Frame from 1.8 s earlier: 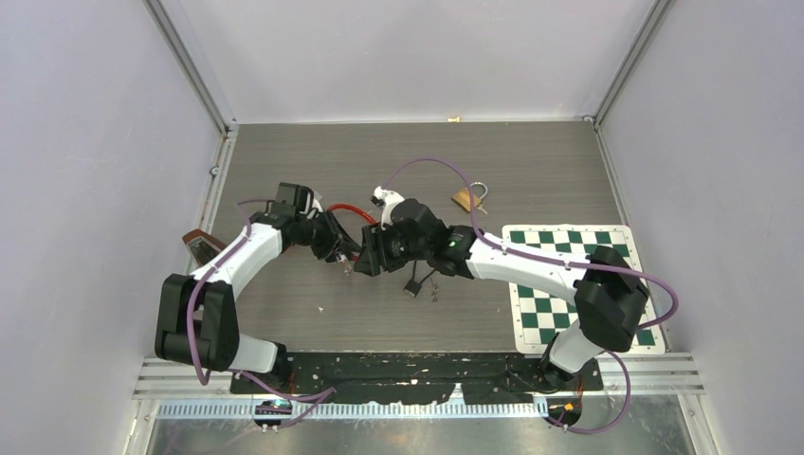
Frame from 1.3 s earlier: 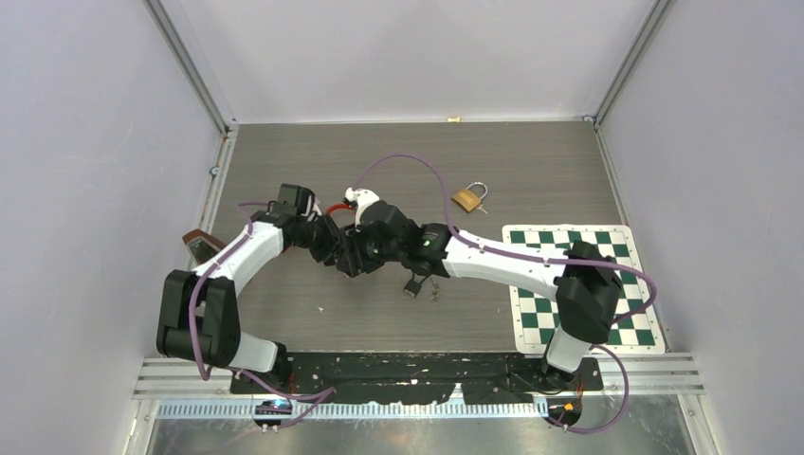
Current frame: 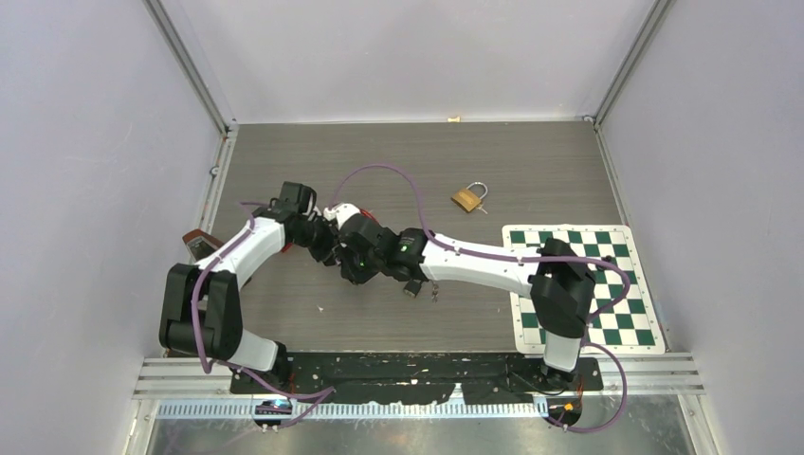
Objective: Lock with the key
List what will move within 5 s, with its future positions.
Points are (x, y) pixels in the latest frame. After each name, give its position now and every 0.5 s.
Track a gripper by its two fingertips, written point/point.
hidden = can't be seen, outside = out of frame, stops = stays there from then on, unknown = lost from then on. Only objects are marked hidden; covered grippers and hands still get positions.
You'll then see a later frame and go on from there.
red cable lock: (352, 233) (353, 228) (350, 226) (350, 226) (350, 226) (350, 226) (351, 226) (358, 228) (367, 235) (366, 240) (379, 234)
robot's left gripper: (352, 259)/(357, 254) (355, 252)/(360, 246) (356, 251)/(361, 245) (356, 254)/(361, 248) (356, 254)/(361, 248) (356, 254)/(361, 248) (356, 252)/(361, 246) (359, 251)/(364, 245) (370, 259)/(375, 253) (362, 247)/(364, 244) (348, 235)/(360, 221)
robot's right gripper: (348, 272)/(349, 272) (356, 256)/(357, 255) (356, 251)/(357, 250) (353, 252)/(372, 217) (354, 278)/(369, 252) (348, 263)/(357, 249) (353, 260)/(355, 257) (360, 252)/(361, 250) (367, 260)/(368, 257) (375, 254)/(376, 252) (376, 240)/(377, 238)

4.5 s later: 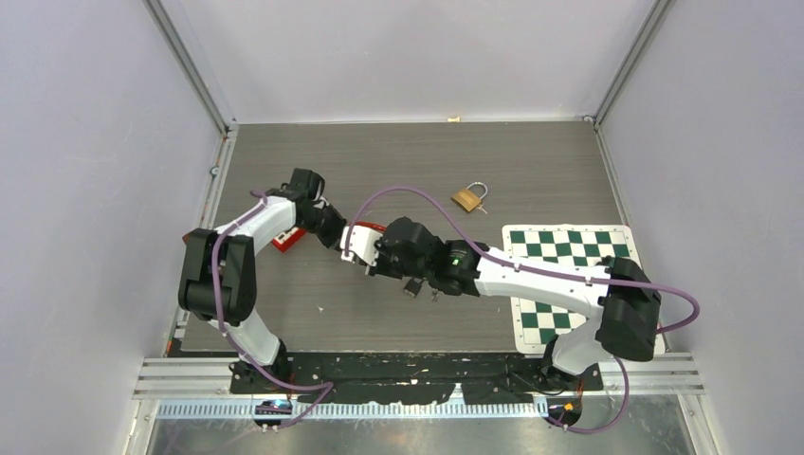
red cable lock: (366, 240) (380, 234) (392, 227) (386, 224) (378, 236) (371, 247) (358, 252) (343, 256) (342, 251) (342, 245) (341, 239)
silver keys of the red cable lock: hidden hidden hidden (401, 212) (397, 219) (396, 222) (396, 227) (394, 234) (395, 230) (395, 227) (396, 223)
robot's left gripper: (362, 247)/(364, 244) (346, 230)/(360, 215) (332, 214)/(356, 195) (344, 184)/(365, 203) (375, 205)/(375, 242) (378, 233)/(377, 236) (376, 238)/(375, 242) (362, 249)/(362, 253) (356, 256)/(356, 260) stops
robot's right gripper: (375, 254)/(376, 252) (377, 236)/(378, 234) (393, 219)/(394, 217) (401, 215)/(401, 213) (395, 224)/(395, 221) (397, 228)/(397, 225) (406, 239)/(405, 206) (402, 256)/(401, 224) (396, 248)/(394, 224) (384, 245)/(382, 230) (384, 240)/(384, 237)

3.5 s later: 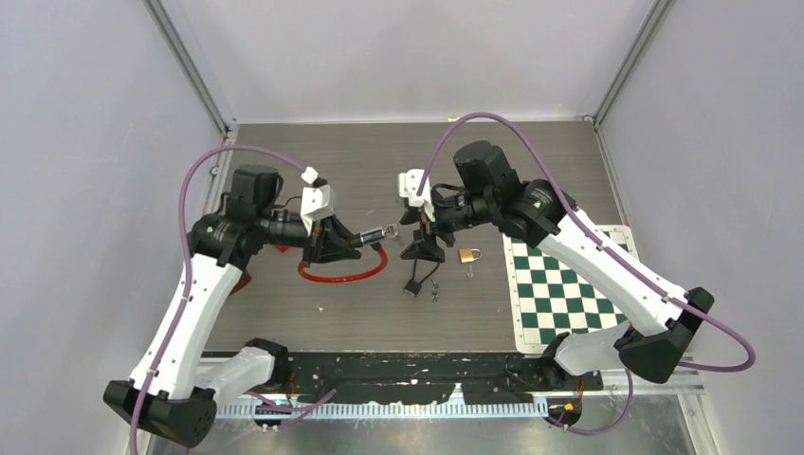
red cable lock: (343, 256) (342, 251) (342, 245) (341, 239) (341, 234) (340, 228) (339, 222) (339, 216) (338, 211) (337, 205) (337, 199)
silver keys of the red cable lock: (394, 234) (395, 230) (395, 227) (396, 223) (396, 219) (397, 216) (397, 212) (398, 209) (398, 205) (399, 202) (399, 198)
robot's left gripper: (362, 249)/(362, 253) (356, 256)/(356, 260) (355, 256)/(355, 261) (356, 254)/(356, 259) (358, 250)/(358, 254) (368, 249)/(368, 252) (371, 252)/(370, 255) (352, 275)/(352, 278) (350, 275)/(350, 279) (350, 260)/(350, 264) (352, 254)/(352, 258)
robot's right gripper: (402, 256)/(401, 224) (396, 248)/(393, 224) (384, 245)/(382, 230) (384, 240)/(384, 237) (389, 234)/(389, 233) (401, 227)/(400, 226) (405, 227)/(405, 226) (437, 194)/(437, 194) (418, 233)/(416, 198) (389, 247)/(384, 228) (382, 243)/(381, 240)

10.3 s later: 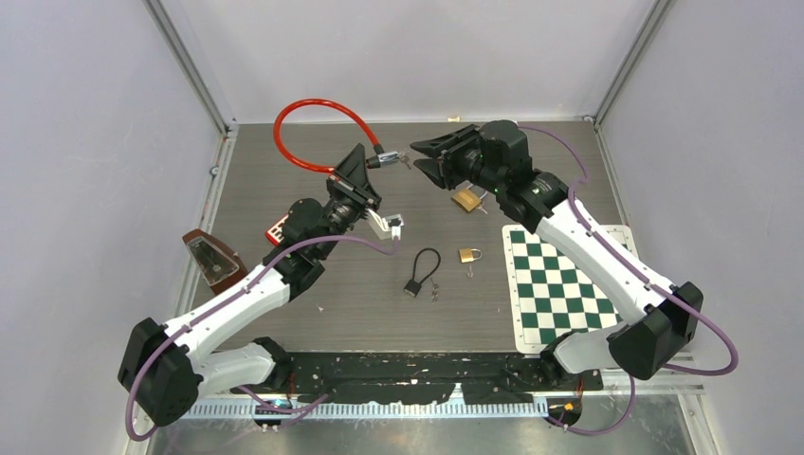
red cable lock: (330, 138) (330, 138) (327, 139) (324, 154) (320, 177) (324, 206) (338, 242) (341, 263) stops
silver keys of the red cable lock: (404, 160) (405, 159) (402, 151) (400, 165) (391, 182) (389, 205) (399, 243) (403, 263) (403, 265) (401, 260) (398, 257)
robot's left gripper: (361, 149)/(361, 151) (362, 150)/(362, 152) (360, 149)/(360, 152) (356, 171)/(357, 174) (342, 187)/(343, 191) (347, 199)/(347, 202) (354, 229)/(354, 234) (364, 275)/(363, 279) (361, 270)/(361, 274) (359, 264)/(359, 268) (366, 271)/(366, 275)
robot's right gripper: (413, 147)/(416, 162) (406, 147)/(409, 156) (402, 151)/(402, 152) (402, 160)/(402, 160) (446, 121)/(446, 121) (402, 168)/(407, 156) (409, 204)/(407, 181) (403, 229)/(401, 205) (403, 270)/(399, 246) (397, 261)/(396, 257) (406, 252)/(407, 247)

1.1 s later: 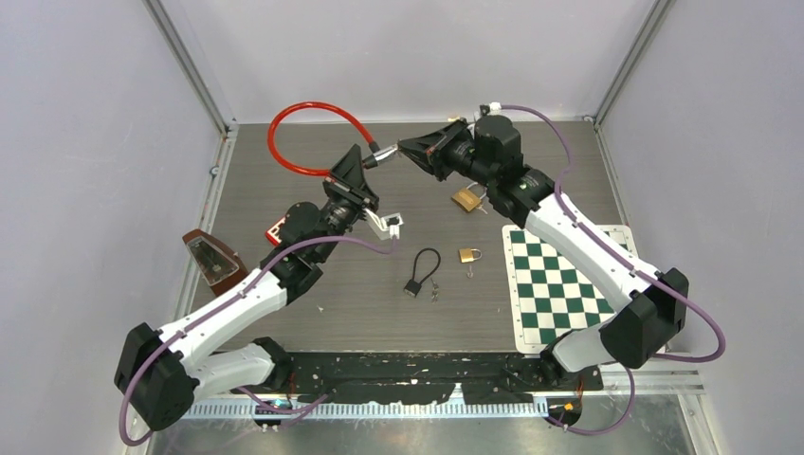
red cable lock: (327, 140) (323, 161) (319, 184) (328, 217) (343, 252) (340, 267) (339, 267) (338, 264) (334, 266) (328, 267) (324, 269)
silver keys of the red cable lock: (401, 148) (400, 172) (388, 186) (392, 216) (402, 254) (403, 266) (402, 264) (401, 259) (396, 257) (390, 255) (386, 256)
robot's left gripper: (358, 150)/(358, 152) (356, 176)/(356, 179) (343, 189)/(343, 192) (349, 205)/(350, 209) (358, 250)/(358, 255) (363, 272)/(362, 277) (361, 268)/(360, 272) (358, 263)/(358, 268) (369, 270)/(369, 273) (368, 259)/(368, 263) (346, 269)/(346, 273)
robot's right gripper: (401, 147)/(401, 147) (403, 161)/(403, 161) (438, 120)/(438, 121) (407, 185)/(410, 169) (407, 201)/(406, 182) (407, 256)/(403, 229) (399, 266)/(396, 249) (396, 257)/(396, 253) (410, 248)/(410, 243) (425, 236)/(426, 231) (427, 240)/(431, 221)

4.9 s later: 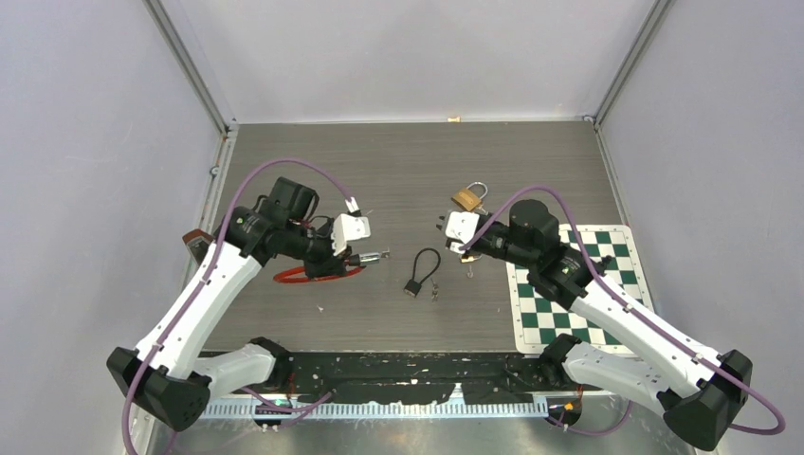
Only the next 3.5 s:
red cable lock: (324, 269) (325, 270) (325, 271) (324, 271) (327, 267) (338, 255) (327, 261) (317, 268)
robot's left gripper: (347, 269)/(347, 273) (347, 272)/(347, 276) (347, 273)/(347, 277) (347, 274)/(347, 278) (347, 274)/(347, 278) (355, 259)/(355, 263) (348, 260)/(349, 264) (335, 257)/(336, 262)
robot's right gripper: (437, 225)/(439, 218) (391, 266)/(390, 249) (383, 266)/(381, 253) (382, 268)/(381, 263) (385, 259)/(385, 259) (397, 244)/(397, 244) (426, 226)/(426, 226) (428, 204)/(438, 190)

